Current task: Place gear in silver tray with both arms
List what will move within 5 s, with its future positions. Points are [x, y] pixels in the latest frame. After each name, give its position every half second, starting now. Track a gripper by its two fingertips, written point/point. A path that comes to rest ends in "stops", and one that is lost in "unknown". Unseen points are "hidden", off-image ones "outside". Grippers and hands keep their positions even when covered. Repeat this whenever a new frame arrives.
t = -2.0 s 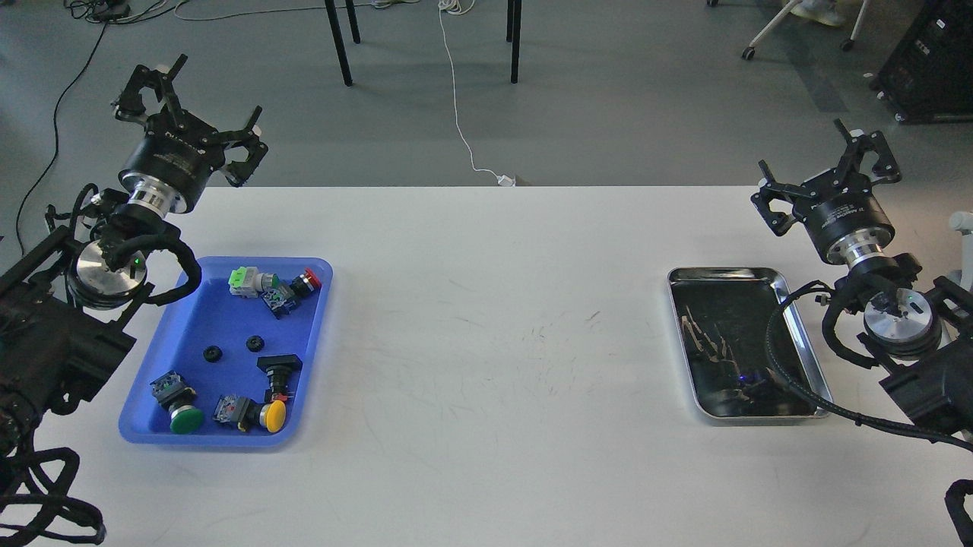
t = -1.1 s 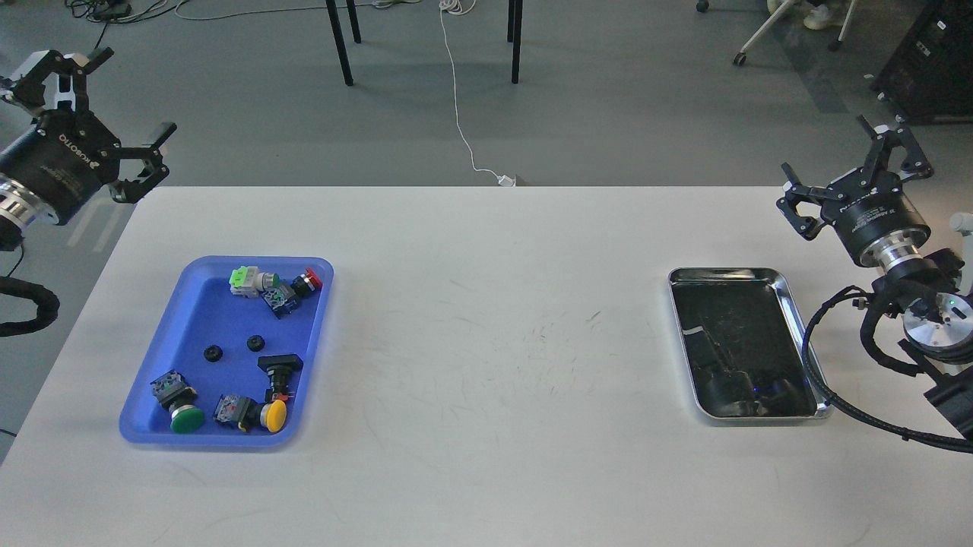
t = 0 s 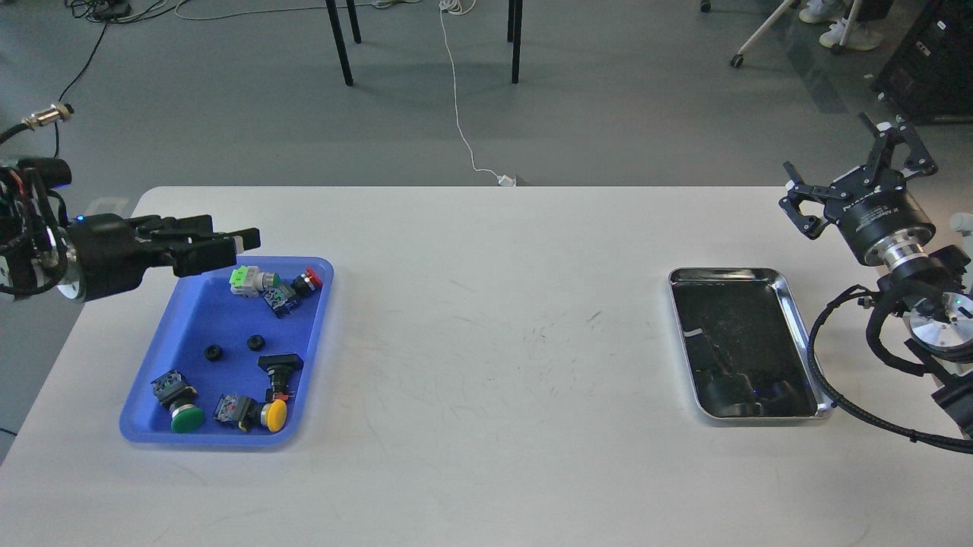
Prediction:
small black gear: [213, 352] [213, 352] [213, 352] [216, 355] [220, 358] [223, 360] [221, 356] [270, 267] [458, 256] [518, 309] [564, 367]
robot's left gripper: [256, 239]/[213, 228] [230, 328]/[199, 307] [231, 348]/[204, 329] [228, 352]/[205, 336] [228, 367]/[206, 352] [227, 364]/[213, 353] [222, 357]/[215, 352] [262, 265]/[255, 259] [465, 250]/[460, 242] [559, 328]/[555, 319] [584, 381]/[579, 371]
robot's right gripper: [861, 117]/[791, 161] [861, 117]/[791, 162] [861, 117]/[791, 162] [860, 118]/[790, 163] [849, 124]/[783, 170] [850, 123]/[784, 169] [850, 119]/[784, 165] [867, 112]/[798, 161] [895, 131]/[823, 188] [899, 170]/[828, 225] [897, 172]/[826, 226]

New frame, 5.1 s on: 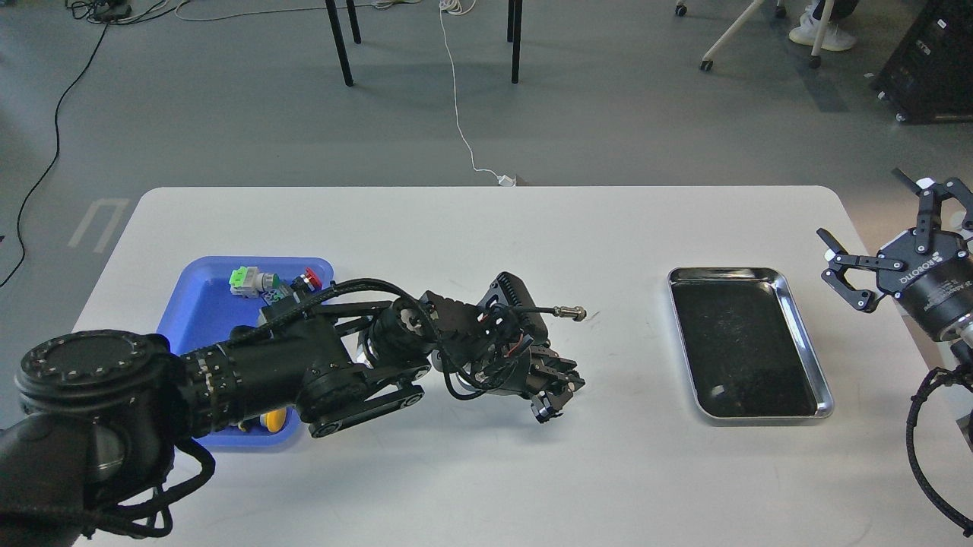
robot's left gripper: [574, 382]/[569, 371] [574, 386]/[559, 360] [595, 282]/[558, 270] [379, 34]/[398, 101] [234, 21]/[288, 83] [197, 32]/[258, 91] [200, 35]/[260, 94] [202, 48]/[261, 106] [202, 50]/[261, 107] [203, 52]/[262, 108] [210, 56]/[268, 112]
robot's right gripper: [895, 172]/[824, 227] [894, 166]/[823, 221] [878, 87]/[809, 156] [705, 40]/[692, 113] [485, 263]/[535, 249] [540, 373]/[565, 341] [563, 364]/[587, 334] [554, 375]/[579, 349] [552, 382]/[575, 360] stops

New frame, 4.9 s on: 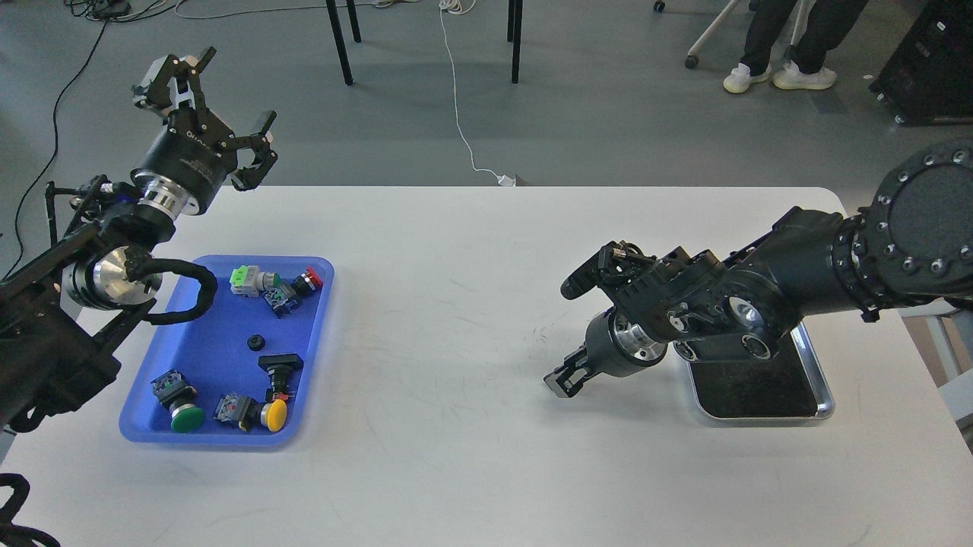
small black gear: [559, 375] [559, 375] [573, 359] [593, 337] [659, 330] [719, 361] [756, 378] stops
robot's left gripper: [209, 56]/[267, 112] [210, 56]/[268, 112] [205, 55]/[263, 111] [201, 54]/[260, 111] [197, 51]/[256, 107] [199, 52]/[258, 108] [198, 51]/[257, 108] [182, 31]/[242, 96] [291, 138]/[271, 172] [275, 272]/[234, 246] [289, 320]/[266, 302]
robot's right gripper: [551, 384]/[571, 366] [554, 385]/[569, 371] [558, 382]/[567, 373] [553, 341]/[562, 331] [695, 326]/[704, 316] [753, 375]/[764, 363] [745, 389]/[769, 360] [640, 194]/[689, 174] [573, 112]/[603, 144] [631, 129]/[610, 187] [641, 155]/[615, 212]

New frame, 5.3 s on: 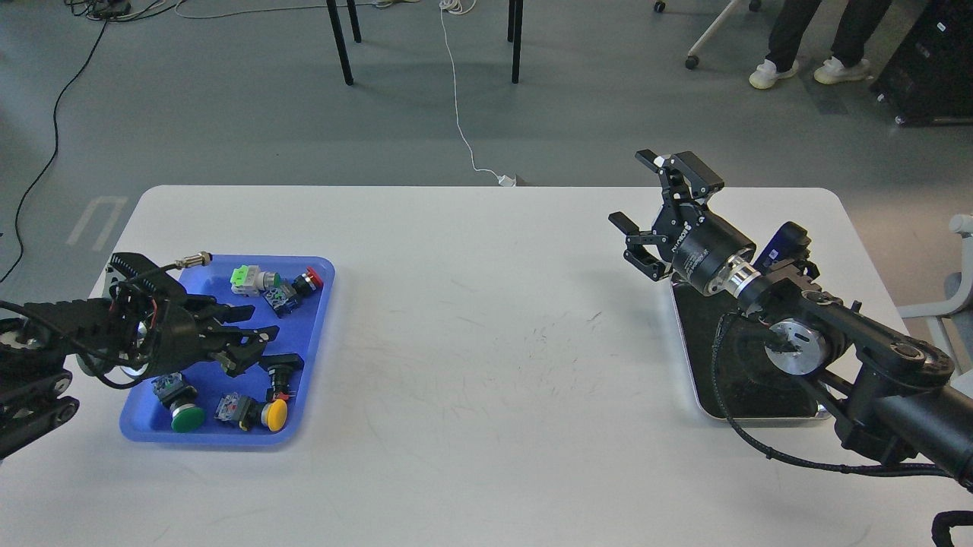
small black gear: hidden hidden [255, 343] [260, 342] [264, 339] [292, 302] [391, 243] [528, 321] [572, 359] [568, 368] [566, 369]
robot's left gripper: [276, 333]/[253, 315] [273, 337]/[250, 319] [272, 349]/[249, 330] [272, 347]/[257, 335] [268, 347]/[261, 341] [278, 308]/[272, 303] [428, 236]/[422, 229] [555, 322]/[550, 315] [584, 369]/[573, 357] [583, 367]/[552, 335] [453, 117]/[427, 152]
robot's right gripper: [640, 154]/[614, 212] [639, 156]/[613, 213] [631, 162]/[606, 219] [629, 160]/[604, 218] [629, 160]/[604, 217] [632, 155]/[606, 212] [722, 166]/[700, 225] [815, 188]/[811, 247] [827, 180]/[823, 240] [828, 160]/[826, 221] [733, 121]/[753, 170]

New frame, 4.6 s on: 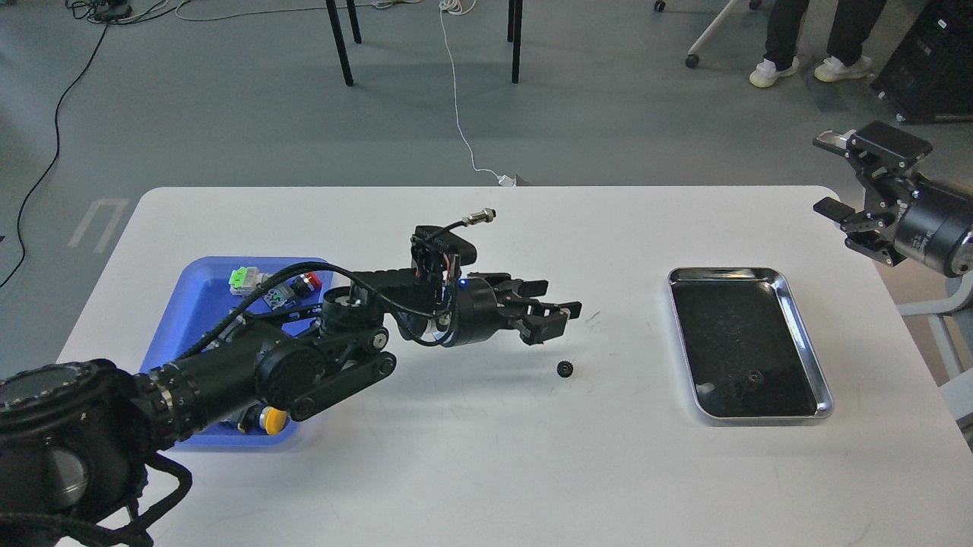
small black gear: [566, 369] [566, 369] [566, 369] hidden [566, 369] [566, 369] [566, 369] [566, 363] [594, 326] [702, 323] [748, 332]
robot's left gripper: [579, 312]/[542, 289] [375, 60]/[368, 114] outside/[271, 55] outside/[242, 57] [181, 23]/[243, 85] [151, 14]/[215, 78] [142, 17]/[206, 81] [142, 18]/[206, 83] [129, 13]/[195, 78] stops
robot's right gripper: [821, 137]/[819, 199] [684, 130]/[716, 168] [548, 259]/[597, 242] [539, 372]/[566, 330] [539, 391]/[556, 356] [554, 385]/[568, 351] [560, 383]/[569, 361] [558, 381]/[563, 371] [588, 319]/[593, 309] [718, 313]/[723, 304] [745, 339]/[753, 326]

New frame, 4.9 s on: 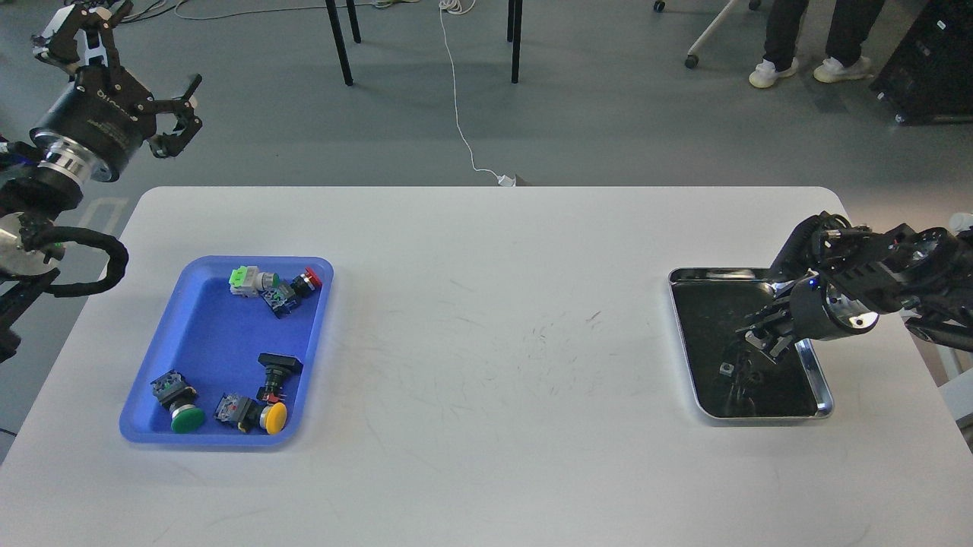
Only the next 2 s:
robot's left gripper: [123, 10]/[190, 76] [124, 12]/[190, 78] [122, 11]/[188, 77] [157, 34]/[219, 94] [212, 57]/[270, 112]
robot's right gripper: [744, 338]/[752, 326] [734, 346]/[753, 316] [597, 164]/[642, 142] outside/[564, 15] outside/[642, 25]

